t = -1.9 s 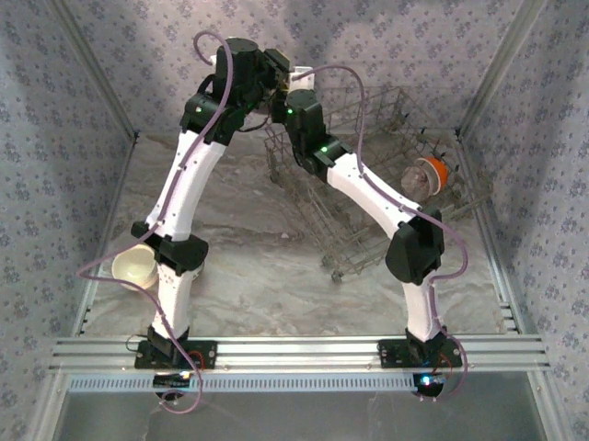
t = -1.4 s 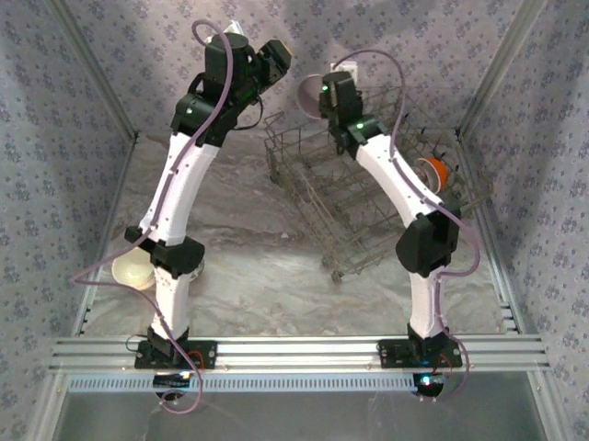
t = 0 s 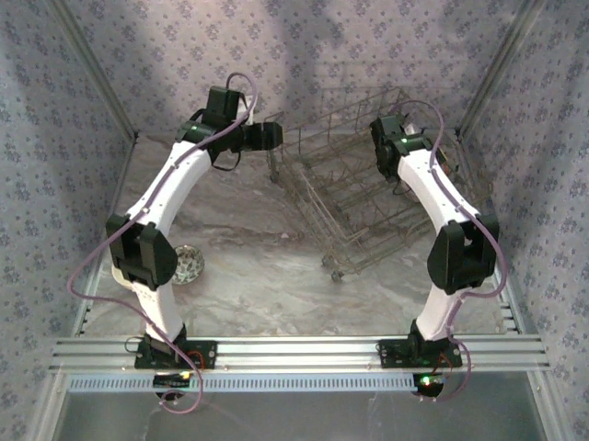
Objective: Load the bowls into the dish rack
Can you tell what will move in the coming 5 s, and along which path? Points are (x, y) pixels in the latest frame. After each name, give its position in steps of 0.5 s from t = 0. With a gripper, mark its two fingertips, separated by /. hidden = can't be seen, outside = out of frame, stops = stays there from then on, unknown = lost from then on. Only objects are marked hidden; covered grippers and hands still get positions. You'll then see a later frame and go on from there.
lilac bowl: hidden hidden (436, 170) (434, 169) (429, 170) (426, 171) (425, 172) (424, 173) (422, 175) (421, 178) (416, 182)
robot's left gripper: (260, 139)/(280, 136) (257, 149)/(277, 147) (254, 151)/(274, 149) (249, 153)/(269, 151) (247, 157)/(267, 155) (244, 160)/(263, 158) stops
robot's right gripper: (440, 162)/(443, 160) (436, 162)/(438, 160) (438, 158)/(440, 156) (439, 151)/(441, 149) (432, 153)/(434, 151) (432, 152)/(433, 150) (431, 151)/(432, 149) (429, 155)/(430, 153) (426, 160)/(427, 158) (425, 163)/(426, 161) (420, 168)/(422, 164)

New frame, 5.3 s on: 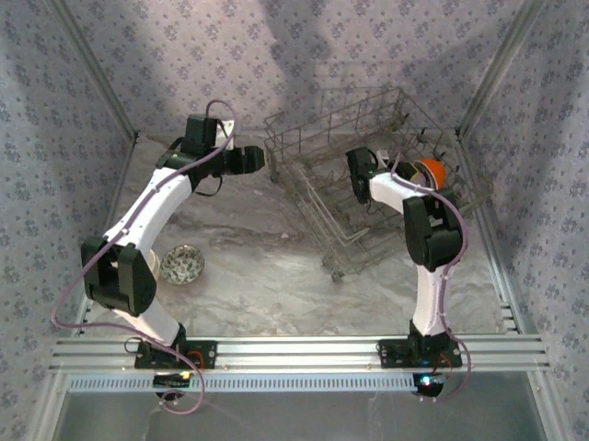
robot's left gripper: (243, 161)/(262, 159) (243, 161)/(262, 159) (243, 155)/(263, 151) (246, 151)/(265, 147) (246, 147)/(266, 143) (220, 153)/(241, 143) (162, 213)/(181, 195) (165, 256)/(183, 236) (179, 258)/(197, 243) (185, 261)/(198, 250) (191, 261)/(197, 257)
robot's right gripper: (415, 176)/(417, 172) (419, 179)/(423, 173) (417, 184)/(426, 172) (412, 181)/(428, 164) (400, 176)/(420, 158) (393, 140)/(416, 129) (367, 138)/(387, 130) (352, 142)/(371, 134) (353, 147)/(371, 139) stops

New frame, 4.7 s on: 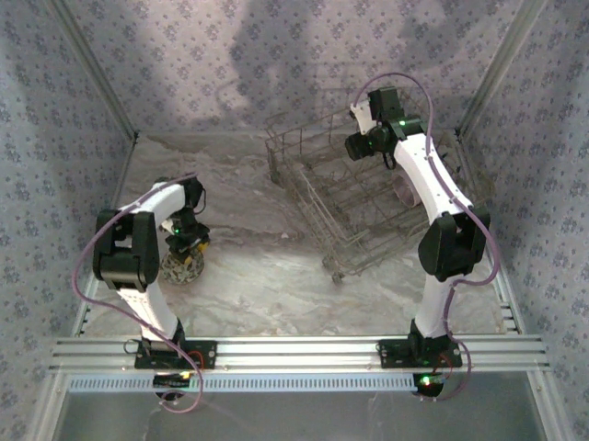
pink bowl with patterned interior: (182, 265) (179, 266) (186, 238) (210, 163) (232, 120) (248, 111) (260, 103) (260, 103) (261, 103) (274, 101) (330, 99)
robot's left gripper: (187, 262)/(198, 253) (193, 261)/(197, 258) (199, 236)/(200, 235) (222, 149)/(223, 147) (247, 71)/(248, 69) (265, 73)/(266, 71) (269, 78)/(270, 76) (265, 79)/(266, 77) (263, 78)/(264, 76) (261, 86)/(273, 63) (259, 85)/(281, 61)
robot's right gripper: (353, 148)/(372, 141) (352, 150)/(371, 142) (351, 149)/(370, 141) (351, 130)/(369, 124) (291, 113)/(309, 104) (274, 112)/(292, 105) (266, 113)/(283, 109) (272, 99)/(282, 98) (272, 97)/(276, 97) (289, 99)/(291, 100) (347, 98)/(350, 99)

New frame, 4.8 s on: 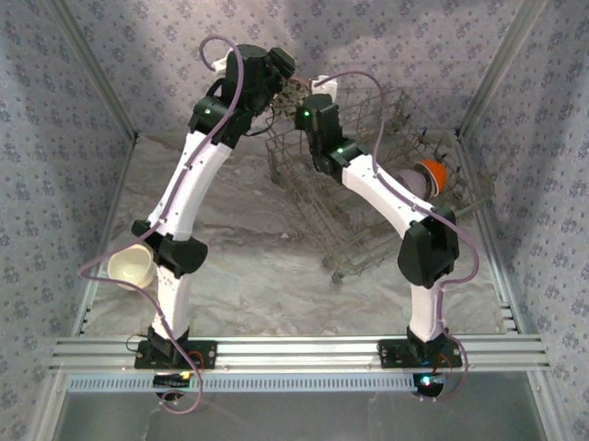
pink bowl with patterned interior: (292, 98) (388, 99) hidden hidden hidden hidden hidden hidden hidden hidden hidden
robot's left gripper: (264, 88)/(282, 61) (230, 111)/(257, 93) (228, 143)/(253, 130) (230, 149)/(255, 138) (230, 157)/(255, 147) (229, 161)/(254, 151) (226, 165)/(251, 155) stops
robot's right gripper: (312, 99)/(315, 99) (422, 96)/(424, 96) (427, 144)/(430, 144) (421, 162)/(423, 161) (411, 169)/(413, 168) (412, 174)/(413, 173) (409, 174)/(410, 172) (404, 177)/(405, 175) (407, 176)/(408, 175) (404, 177)/(405, 176) (401, 176)/(402, 175)

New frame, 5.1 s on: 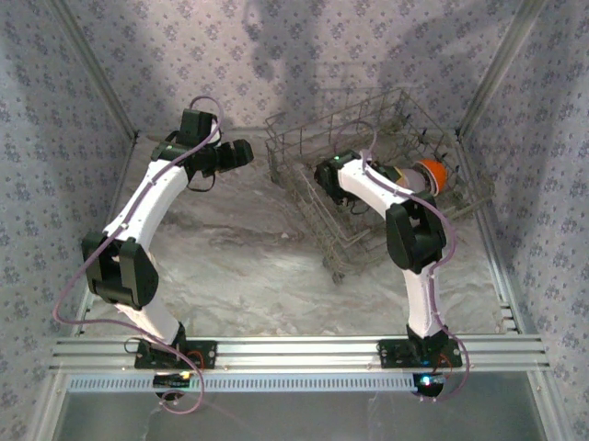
robot's left gripper: (222, 165)/(248, 155) (223, 165)/(248, 155) (223, 165)/(248, 155) (224, 165)/(249, 155) (224, 165)/(249, 155) (223, 166)/(248, 156) (223, 167)/(248, 157) (223, 167)/(248, 157) (223, 167)/(247, 157) (225, 157)/(249, 146) (236, 154)/(261, 143)
robot's right gripper: (401, 177)/(402, 176) (400, 177)/(401, 176) (406, 177)/(407, 175) (406, 176)/(408, 175) (403, 174)/(404, 173) (397, 175)/(398, 174) (397, 179)/(398, 178) (397, 191)/(399, 189) (397, 196)/(408, 183) (393, 197)/(413, 180) (380, 199)/(406, 181)

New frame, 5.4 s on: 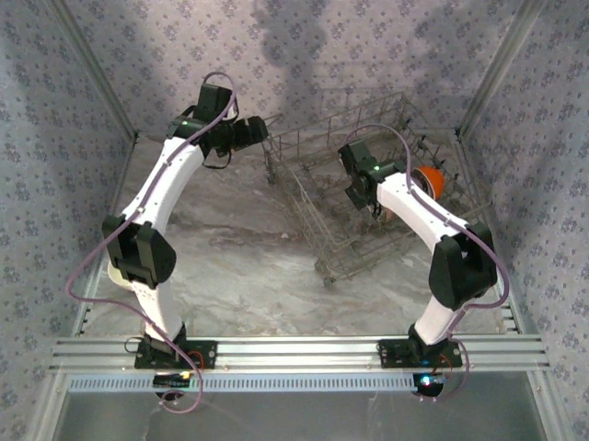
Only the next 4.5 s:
robot's left gripper: (236, 145)/(261, 134) (211, 150)/(237, 137) (141, 233)/(164, 210) (123, 279)/(142, 251) (131, 274)/(151, 251) (136, 268)/(151, 255) (142, 262)/(149, 256) (145, 260)/(147, 258) (146, 258)/(146, 257) (145, 246)/(145, 246)
robot's right gripper: (365, 195)/(393, 176) (341, 128)/(374, 113) (307, 133)/(335, 119) (302, 135)/(328, 123) (302, 140)/(328, 128) stops

